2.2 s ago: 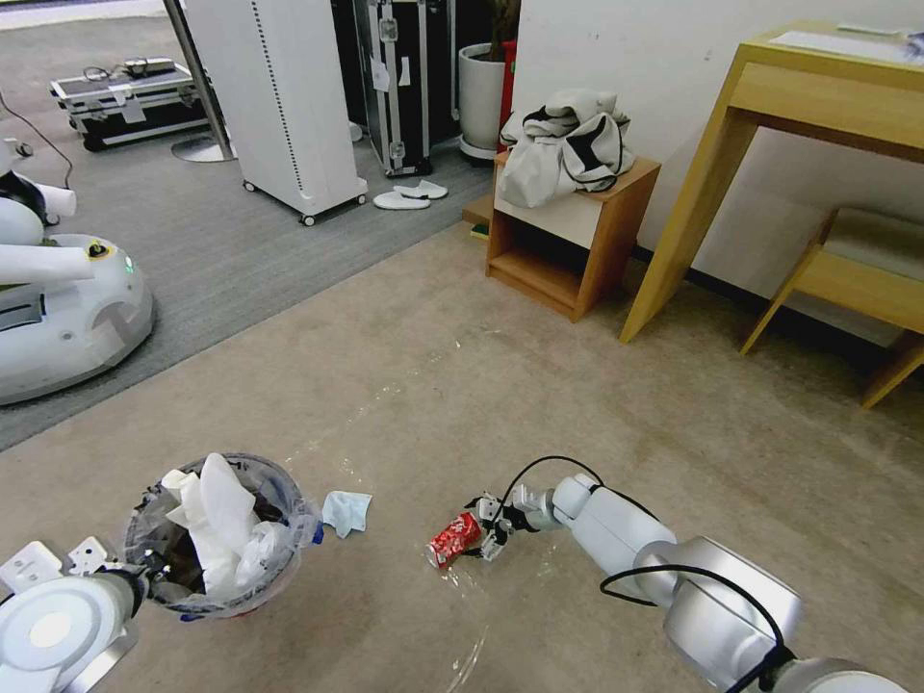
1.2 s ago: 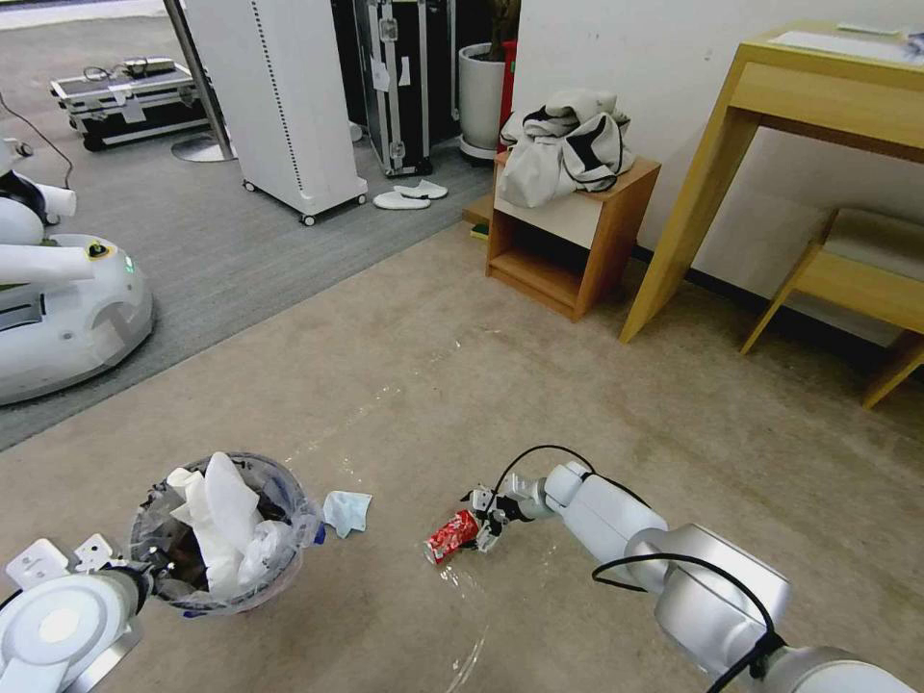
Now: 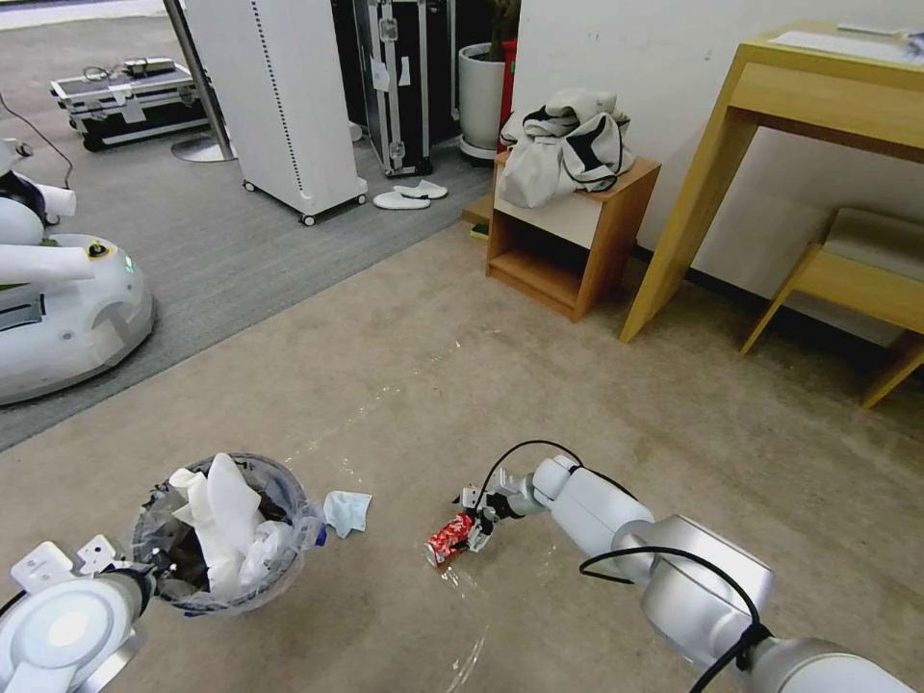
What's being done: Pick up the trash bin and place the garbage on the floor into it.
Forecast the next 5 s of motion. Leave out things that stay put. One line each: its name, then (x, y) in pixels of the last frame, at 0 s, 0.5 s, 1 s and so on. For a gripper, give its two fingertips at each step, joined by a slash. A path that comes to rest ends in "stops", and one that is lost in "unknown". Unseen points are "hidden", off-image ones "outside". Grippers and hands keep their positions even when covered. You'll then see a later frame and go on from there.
red soda can: (452, 539) (451, 539) (450, 540) (451, 541) (451, 541) (450, 542) (450, 544) (449, 546) (450, 545) (444, 539) (440, 525)
robot's right gripper: (458, 499)/(454, 544) (458, 503)/(453, 547) (459, 508)/(455, 552) (462, 513)/(456, 556) (461, 510)/(456, 554) (461, 513)/(455, 556) (456, 514)/(449, 556) (459, 518)/(451, 560) (463, 519)/(455, 561) (458, 524)/(452, 553) (459, 527)/(453, 551)

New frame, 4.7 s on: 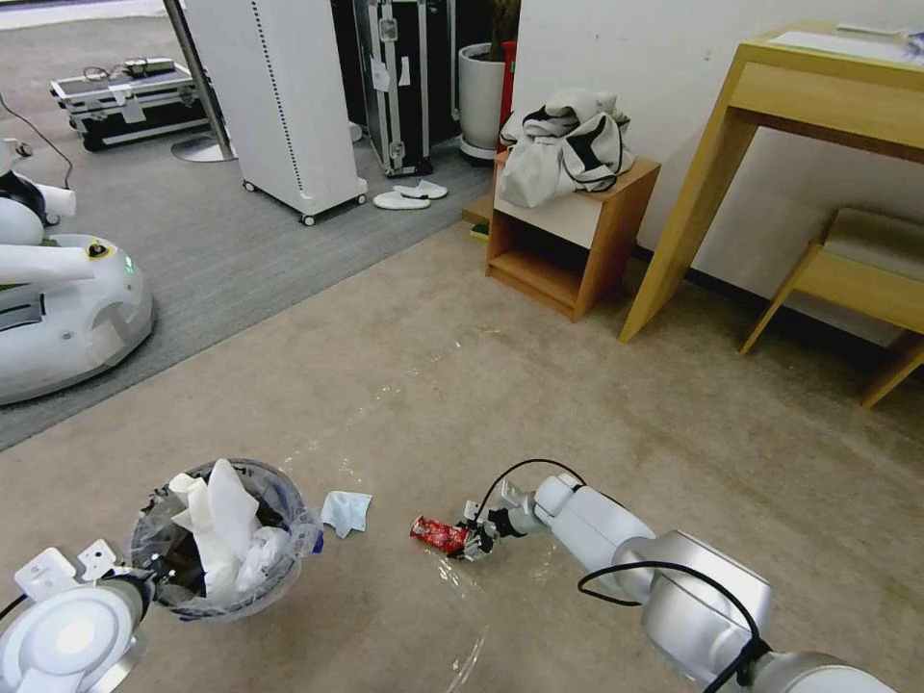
red soda can: (440, 536) (439, 517) (438, 499) (414, 413) (354, 332) (283, 369) (234, 427) (211, 488) (232, 504) (245, 515) (250, 506)
robot's right gripper: (458, 526)/(453, 552) (461, 525)/(455, 549) (457, 499)/(451, 523) (438, 414)/(432, 441) (381, 332)/(372, 364) (289, 352)/(285, 391) (249, 421)/(251, 462) (227, 470)/(231, 511) (254, 489)/(260, 526) (266, 496)/(271, 533) (267, 489)/(271, 526)

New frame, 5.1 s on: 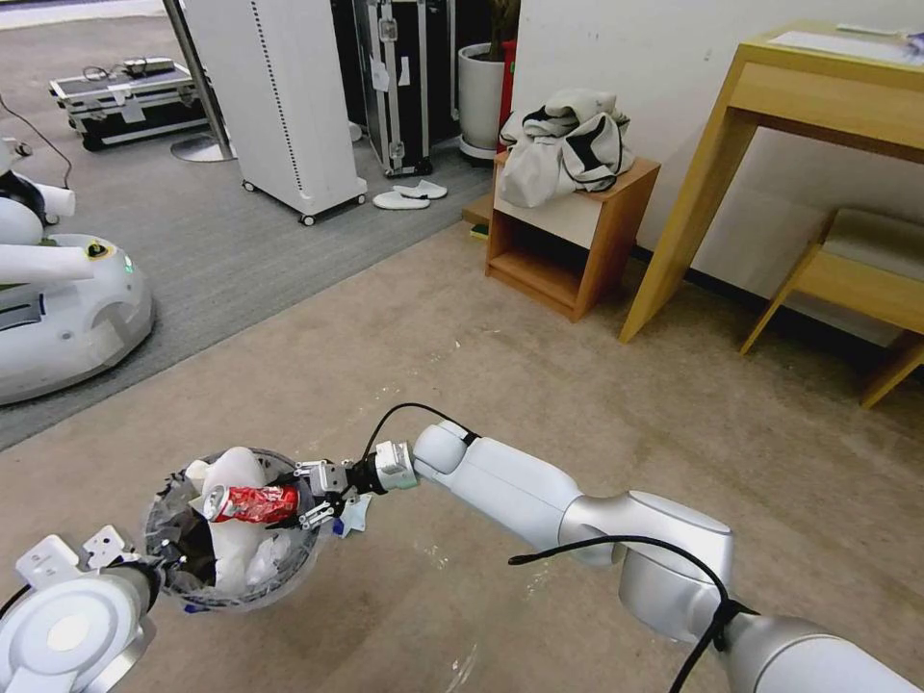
red soda can: (251, 504) (256, 502) (283, 495) (277, 496) (274, 497) (274, 498) (273, 499) (269, 498) (259, 492) stops
trash bin with plastic liner: (235, 530) (237, 533) (234, 530) (233, 530) (234, 530) (235, 532) (234, 535) (228, 533) (217, 527) (208, 524) (209, 524)
robot's left gripper: (174, 555)/(175, 555) (176, 555)/(177, 555) (174, 557)/(174, 556) (173, 557)/(174, 557) (174, 559)/(174, 559) (174, 560)/(174, 560) (173, 562)/(174, 562) (172, 564)/(172, 564) (157, 559)/(157, 559) stops
robot's right gripper: (270, 488)/(273, 524) (274, 481)/(277, 523) (273, 463)/(275, 525) (262, 446)/(261, 509) (255, 440)/(255, 504) (251, 448)/(251, 513) (213, 396)/(206, 466) (196, 326)/(182, 398) (305, 183)/(260, 230) (460, 265)/(414, 286) (468, 295)/(423, 316)

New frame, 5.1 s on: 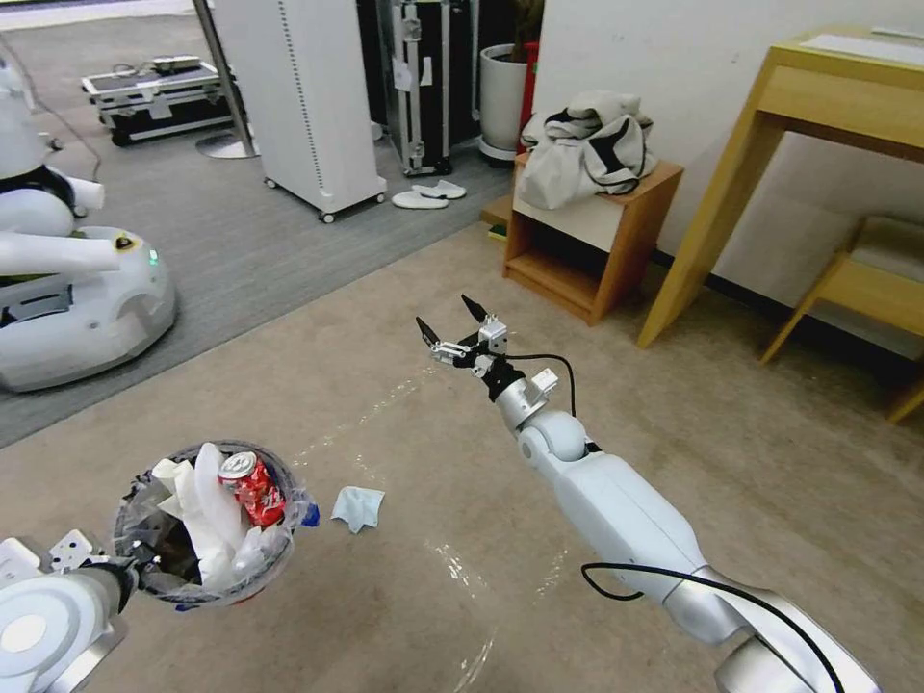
robot's right gripper: (466, 297)/(421, 318) (459, 308)/(414, 331) (462, 313)/(417, 335) (468, 315)/(424, 335) (466, 316)/(421, 337) (463, 317)/(419, 338) (458, 318)/(414, 341) (440, 338)/(400, 371) (427, 364)/(391, 406) (403, 407)/(383, 461) (416, 448)/(413, 506)

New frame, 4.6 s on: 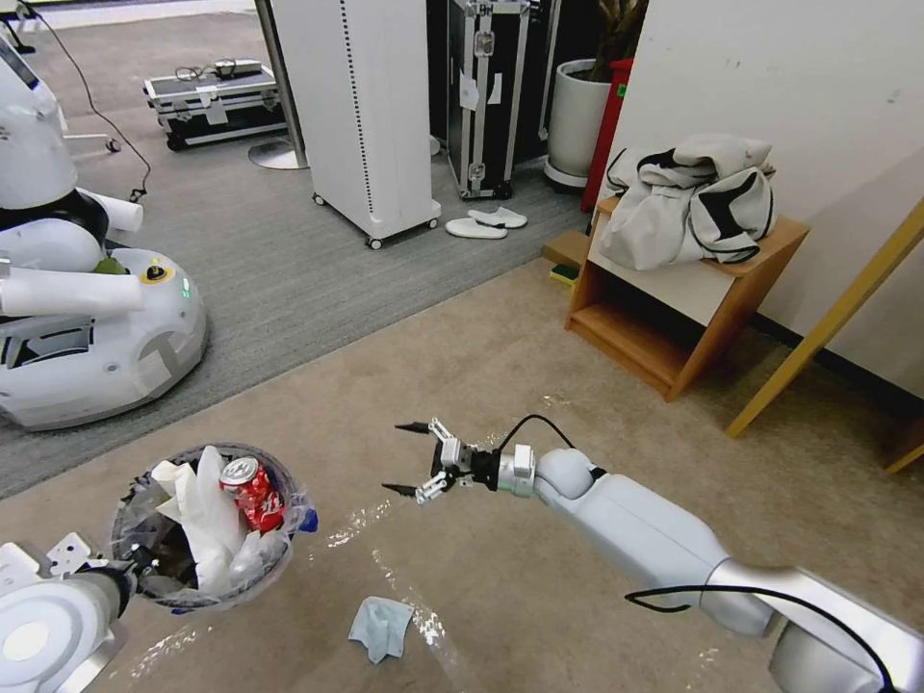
robot's left gripper: (147, 562)/(148, 561) (148, 560)/(148, 560) (149, 561)/(149, 561) (151, 561)/(151, 561) (155, 563)/(155, 562) stops
robot's right gripper: (401, 426)/(388, 483) (423, 451)/(424, 509) (433, 499)/(453, 557) (402, 536)/(430, 593) (420, 548)/(447, 603) (426, 544)/(448, 599) (430, 532)/(451, 585) (430, 527)/(454, 577) (425, 512)/(448, 560) (397, 525)/(421, 574) (381, 548)/(407, 599)

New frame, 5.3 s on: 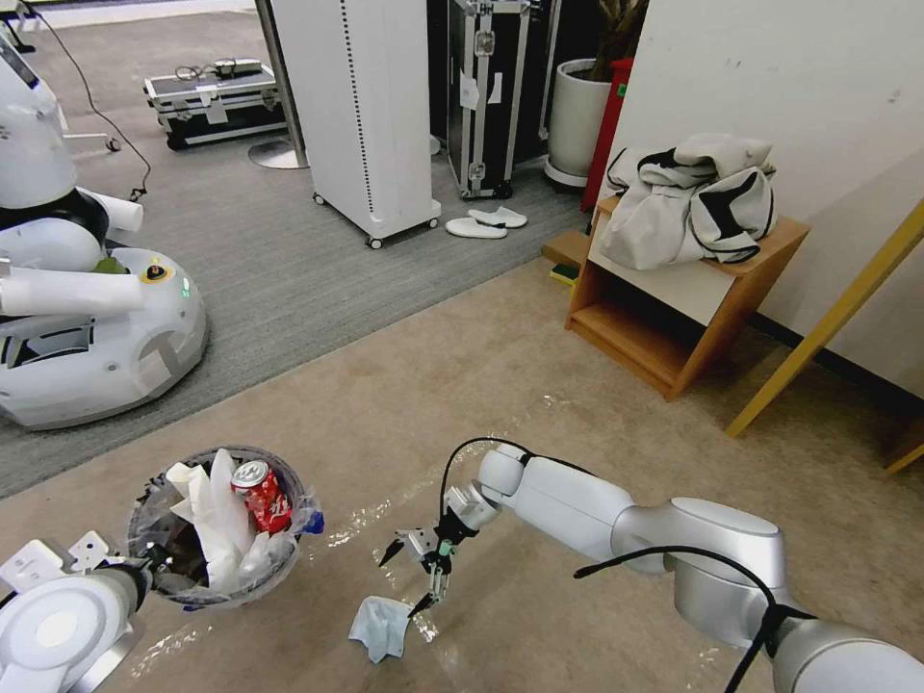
robot's right gripper: (385, 561)/(412, 612) (390, 572)/(419, 622) (387, 574)/(414, 625) (369, 577)/(394, 628) (370, 582)/(396, 632) (377, 590)/(403, 641) (384, 580)/(407, 630) (396, 568)/(416, 618) (398, 560)/(417, 609) (398, 571)/(417, 620) (400, 562)/(419, 612)

